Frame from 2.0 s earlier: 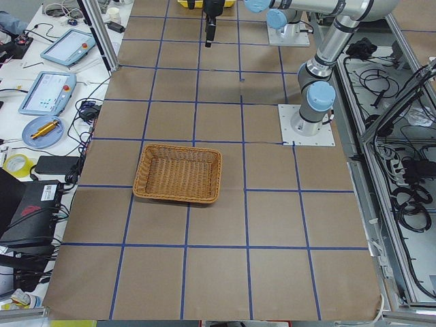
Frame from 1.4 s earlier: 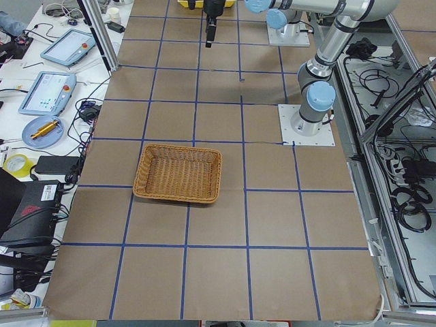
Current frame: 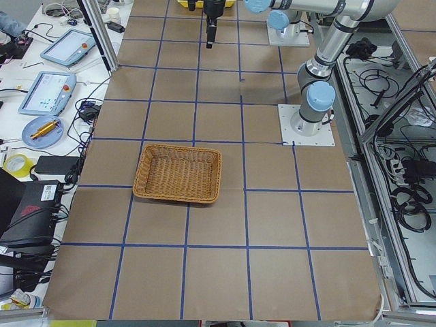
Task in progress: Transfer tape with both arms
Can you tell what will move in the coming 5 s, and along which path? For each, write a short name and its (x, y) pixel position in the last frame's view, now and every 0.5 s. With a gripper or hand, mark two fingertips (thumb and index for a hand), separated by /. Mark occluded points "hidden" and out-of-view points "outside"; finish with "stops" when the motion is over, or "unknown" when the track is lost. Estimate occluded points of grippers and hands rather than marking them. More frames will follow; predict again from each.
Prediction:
yellow tape roll: hidden hidden (189, 23) (190, 42) (192, 61) (192, 66) stops
left gripper: outside outside (182, 25)/(185, 23) (183, 45)/(186, 42) (184, 65)/(187, 62) (181, 63)/(189, 58) (178, 60)/(189, 53) outside outside outside outside
right gripper: (209, 48)/(212, 42) (210, 48)/(212, 42) (209, 49)/(212, 42) (208, 49)/(211, 42) (207, 50)/(211, 42) (207, 51)/(210, 44) (205, 54)/(208, 47) (202, 57)/(205, 51) (198, 66)/(200, 59) (196, 72)/(197, 65) (196, 77)/(196, 71)

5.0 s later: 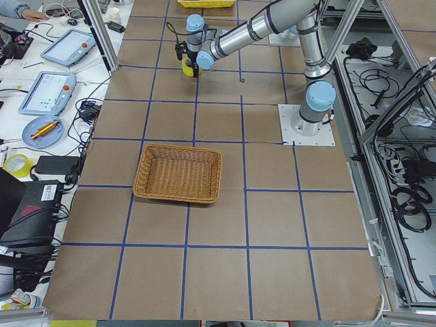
yellow tape roll: (192, 66) (186, 72) (181, 78) (175, 84) (174, 115) (173, 148) (173, 168) (176, 171) stops
right gripper: (196, 77)/(196, 71) (189, 82)/(189, 76) (182, 87)/(182, 82) (175, 92)/(176, 87) (171, 125)/(172, 121) (168, 160)/(169, 156) (167, 182)/(169, 177) (170, 185)/(173, 179) (176, 148)/(178, 142) (182, 99)/(184, 92) (188, 60)/(190, 53)
human hand: (46, 14)/(50, 18) (53, 13)/(54, 17) (59, 11)/(59, 15) (65, 9)/(64, 14) (65, 9)/(63, 15) stops

